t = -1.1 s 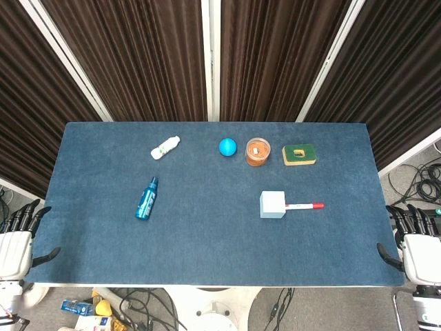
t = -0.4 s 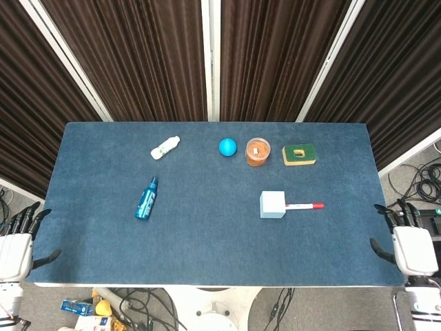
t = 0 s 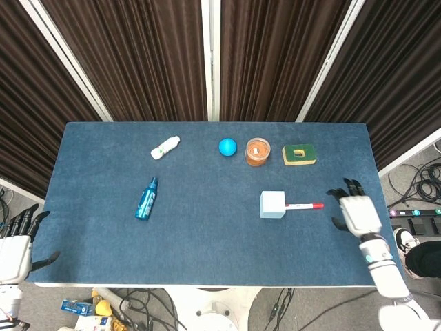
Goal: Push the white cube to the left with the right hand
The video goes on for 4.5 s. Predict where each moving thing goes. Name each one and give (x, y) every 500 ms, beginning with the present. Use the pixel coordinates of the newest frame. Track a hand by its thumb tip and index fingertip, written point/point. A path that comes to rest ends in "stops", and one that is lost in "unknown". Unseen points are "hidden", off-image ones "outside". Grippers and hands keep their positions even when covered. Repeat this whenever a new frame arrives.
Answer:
white cube: (272, 204) (272, 204) (272, 204) (272, 204) (259, 206) (241, 209) (229, 213) (206, 220) (183, 225) (183, 225)
white marker with red cap: (304, 206) (304, 206) (304, 206) (304, 205) (292, 203) (272, 203) (261, 207) (239, 212) (218, 215) (249, 209)
right robot hand: (332, 218)/(327, 192) (307, 209)/(302, 192) (304, 209)/(300, 194) (307, 208)/(303, 194) (295, 206)/(291, 191) (275, 206)/(269, 191) (264, 210)/(257, 195) (242, 215)/(235, 200) (222, 217)/(214, 203) (263, 211)/(253, 189)

